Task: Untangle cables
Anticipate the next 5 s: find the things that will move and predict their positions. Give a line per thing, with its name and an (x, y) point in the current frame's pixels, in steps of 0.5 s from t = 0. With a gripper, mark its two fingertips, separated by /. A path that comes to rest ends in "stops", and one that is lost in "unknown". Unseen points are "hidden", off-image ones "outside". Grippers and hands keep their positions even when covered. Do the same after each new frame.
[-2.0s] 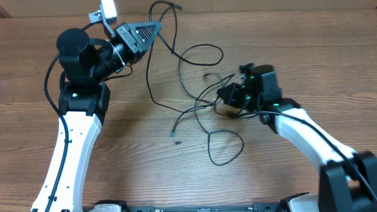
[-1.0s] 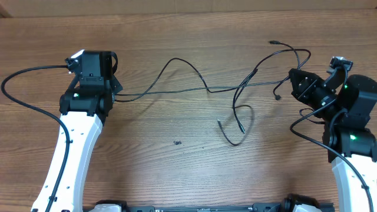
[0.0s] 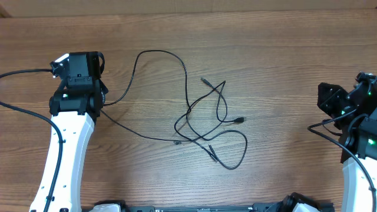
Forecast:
thin black cable: (168, 121) (168, 122) (169, 118) (168, 113) stops
robot's left gripper: (81, 89)/(81, 89) (100, 86)/(100, 86) (86, 95)/(113, 77) (83, 87)/(111, 70) (106, 84)/(134, 72) stops
robot's right gripper: (320, 86)/(324, 89) (300, 90)/(305, 93) (285, 90)/(292, 93) (279, 91)/(288, 96) (225, 103)/(239, 104) (195, 119)/(209, 118) (187, 127)/(203, 124) (187, 130)/(204, 127) (186, 132)/(205, 128) (186, 127)/(207, 120) (188, 131)/(206, 124)

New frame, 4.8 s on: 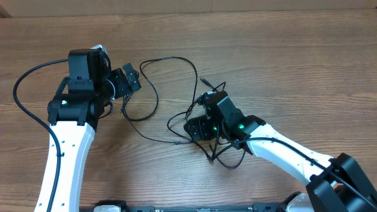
short black USB cable: (219, 124) (219, 124) (218, 128) (221, 133) (214, 126) (215, 112) (216, 99) (217, 88) (223, 80) (229, 73) (248, 72)
long black cable with silver plug: (168, 102) (168, 102) (169, 102) (171, 104) (169, 101) (168, 97) (166, 97) (166, 99) (165, 104) (163, 110) (163, 110)
robot's right gripper: (186, 128)/(206, 121) (187, 130)/(204, 124) (189, 130)/(193, 129) (193, 134)/(193, 134) (201, 121)/(201, 121) (212, 100)/(212, 100) (222, 79)/(222, 79) (232, 66)/(232, 66) (247, 61)/(247, 61) (249, 53)/(249, 53) (252, 39)/(252, 39)

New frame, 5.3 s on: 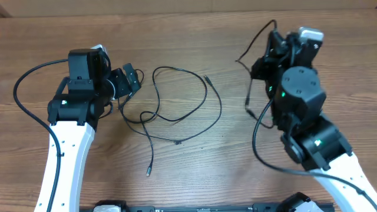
short black USB cable: (259, 74) (282, 78) (292, 80) (313, 86) (329, 93) (339, 102) (342, 110) stops
robot's right gripper: (274, 37)/(274, 37) (301, 43)/(301, 43) (321, 55)/(321, 55) (355, 69)/(355, 69) outside outside outside (361, 81)/(370, 106) (325, 85)/(338, 108) (316, 97)/(328, 122) (313, 99)/(325, 125)

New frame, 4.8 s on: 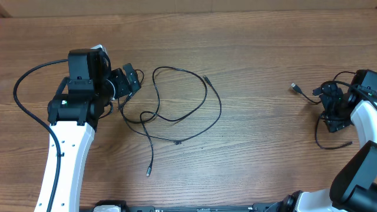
short black USB cable: (342, 110) (342, 110) (342, 110) (337, 111) (337, 111) (338, 111) (342, 110) (345, 109) (351, 109) (360, 109) (362, 109)
robot's right gripper: (315, 94)/(325, 120) (316, 86)/(329, 112) (316, 96)/(329, 120) (313, 100)/(326, 123) (312, 96)/(325, 118) (317, 96)/(326, 110) (319, 99)/(323, 106) (326, 101)/(326, 101) (357, 111)/(357, 111) (374, 97)/(374, 97) (375, 86)/outside

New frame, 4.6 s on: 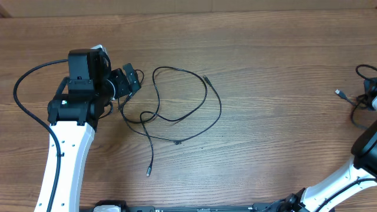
robot's right gripper: outside (372, 86)/outside (367, 81)/(375, 106) (320, 62)/(337, 85) (234, 81)/(260, 89) (198, 101)/(226, 105) (183, 97)/(208, 108) (160, 112)/(185, 123) (152, 109)/(174, 125) (147, 112)/(168, 126) (147, 110)/(166, 123)

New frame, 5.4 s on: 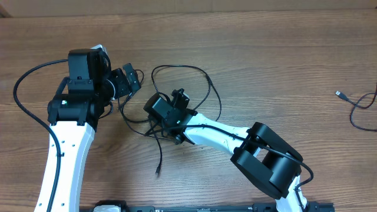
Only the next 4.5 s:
long black cable with silver plug: (166, 108) (168, 107) (175, 102) (191, 92) (207, 82) (230, 62) (233, 42) (254, 45) (329, 47) (343, 40)
thin black cable: (167, 112) (168, 111) (170, 109) (175, 104) (181, 99) (179, 94) stops
robot's right gripper: (155, 110)/(165, 116) (157, 109)/(165, 114) (162, 113)/(162, 113) (174, 108)/(174, 108) (194, 83)/(194, 83) (222, 59)/(222, 59) (226, 38)/(226, 38) (250, 31)/(250, 31) (325, 30)/(325, 30) (352, 23)/(352, 23)

